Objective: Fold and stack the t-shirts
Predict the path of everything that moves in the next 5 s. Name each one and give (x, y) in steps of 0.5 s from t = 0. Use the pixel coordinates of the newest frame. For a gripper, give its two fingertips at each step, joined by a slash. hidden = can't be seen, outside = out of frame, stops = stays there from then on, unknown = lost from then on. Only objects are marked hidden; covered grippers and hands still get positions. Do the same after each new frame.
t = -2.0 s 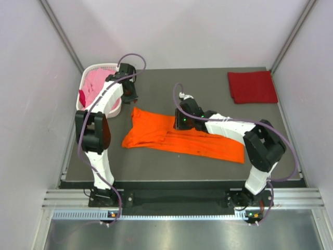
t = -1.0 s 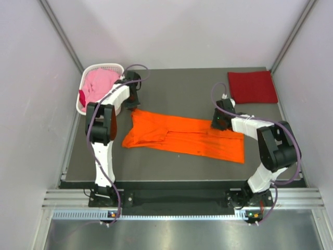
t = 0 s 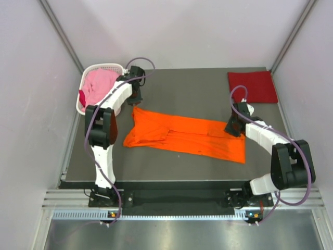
orange t-shirt: (184, 135) (184, 135) (187, 134) (189, 130) (189, 125) (189, 121) stops
robot's left gripper: (133, 105)/(135, 104) (144, 119)/(146, 119) (146, 120)/(147, 120) (162, 91)/(165, 91) (181, 96)/(184, 96) (199, 130)/(199, 130) (196, 140)/(196, 140) (177, 148)/(177, 148) (165, 134)/(168, 134) (144, 109)/(145, 108) (145, 96)/(147, 96)
robot's right gripper: (227, 131)/(230, 132) (235, 135)/(238, 137) (239, 126)/(243, 129) (239, 109)/(242, 112) (236, 114)/(240, 116) (235, 112)/(240, 115) (234, 115)/(239, 118) (233, 124)/(238, 127) (225, 134)/(230, 136) (212, 132)/(216, 133) (210, 129)/(215, 130)

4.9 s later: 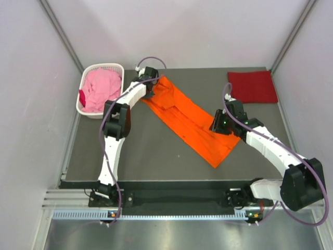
orange t-shirt: (189, 121) (190, 115) (190, 115) (190, 115) (190, 115) (190, 115) (190, 115) (186, 119) (179, 126) (175, 129) (173, 129)
robot's left gripper: (145, 99)/(146, 98) (154, 85)/(157, 85) (150, 81)/(154, 78) (181, 144)/(184, 143) (190, 155)/(193, 153) (192, 159)/(195, 157) (194, 158)/(194, 158) (185, 161)/(185, 161) (166, 170)/(166, 170) (154, 172)/(154, 172) (151, 168)/(156, 167)
robot's right gripper: (210, 129)/(215, 130) (210, 127)/(215, 128) (213, 122)/(218, 123) (223, 122)/(229, 123) (225, 124)/(231, 126) (227, 126)/(233, 128) (227, 128)/(233, 130) (224, 132)/(229, 133) (212, 154)/(218, 154) (202, 167)/(208, 167) (196, 168)/(201, 168)

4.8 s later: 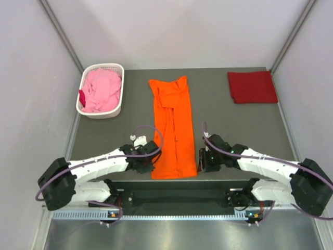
robot's left gripper: (148, 171)/(150, 170) (155, 169)/(158, 169) (154, 176)/(156, 176) (147, 147)/(152, 144) (149, 97)/(152, 95) (154, 92)/(155, 91) (156, 85)/(158, 84) (152, 83)/(155, 82) (149, 131)/(151, 130) (156, 157)/(157, 156) (156, 166)/(157, 166)
robot's right gripper: (198, 171)/(203, 170) (194, 169)/(199, 169) (196, 172)/(198, 172) (199, 173)/(200, 173) (201, 174)/(201, 174) (200, 174)/(200, 174) (199, 172)/(199, 172) (197, 166)/(199, 166) (180, 130)/(182, 130) (170, 124)/(173, 124) (170, 124)/(172, 124)

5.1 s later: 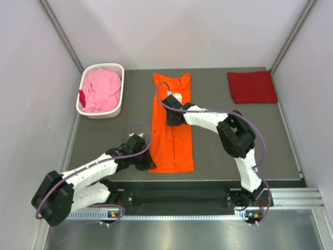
robot's left gripper: (155, 167)/(156, 167) (154, 169)/(154, 169) (154, 169)/(154, 169) (154, 170)/(154, 170) (154, 170)/(154, 170) (154, 170)/(155, 170) (150, 168)/(153, 167) (147, 164)/(152, 163) (145, 170)/(149, 169) (150, 168)/(150, 168) (156, 171)/(156, 171)
robot's right gripper: (170, 124)/(172, 124) (171, 124)/(172, 124) (171, 123)/(172, 123) (172, 123)/(172, 123) (172, 123)/(172, 123) (173, 122)/(173, 122) (173, 123)/(174, 123) (180, 128)/(185, 128) (195, 164)/(200, 165) (190, 168)/(192, 168) (196, 170)/(196, 170)

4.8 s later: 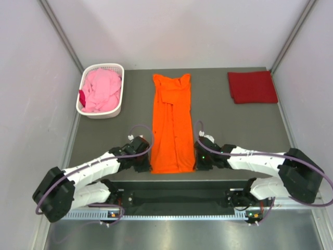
orange t-shirt: (172, 125) (174, 126) (173, 113) (173, 108) stops
robot's left gripper: (152, 169)/(152, 169) (158, 167)/(158, 167) (160, 130)/(160, 130) (158, 111)/(158, 111) (156, 108)/(156, 108) (155, 105)/(156, 105) (159, 111)/(160, 111) (158, 105)/(158, 105) (153, 103)/(155, 102) (151, 126)/(155, 125) (153, 128)/(155, 128)
robot's right gripper: (194, 168)/(194, 168) (197, 166)/(197, 166) (191, 128)/(191, 128) (189, 109)/(189, 109) (188, 107)/(188, 107) (191, 101)/(193, 101) (187, 108)/(189, 108) (187, 107)/(189, 107) (192, 101)/(196, 102) (193, 123)/(199, 124) (191, 129)/(196, 129)

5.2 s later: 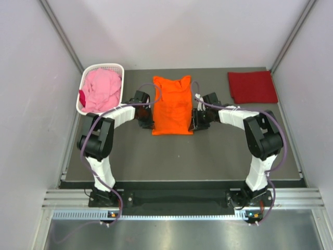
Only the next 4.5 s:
orange t-shirt: (173, 106) (176, 118) (178, 134) (178, 135) (178, 135) (178, 134) (177, 133) stops
robot's left gripper: (154, 128)/(155, 128) (157, 140)/(157, 140) (158, 161)/(158, 161) (145, 133)/(148, 132) (151, 117)/(154, 116) (155, 107)/(156, 106) (156, 103)/(158, 102) (152, 101)/(156, 100) (156, 100)/(159, 99) (191, 138)/(192, 138)
robot's right gripper: (189, 130)/(193, 130) (199, 140)/(199, 140) (204, 159)/(204, 159) (200, 144)/(205, 144) (177, 101)/(181, 100) (184, 100)/(188, 100) (191, 99)/(195, 99) (192, 103)/(196, 103) stops

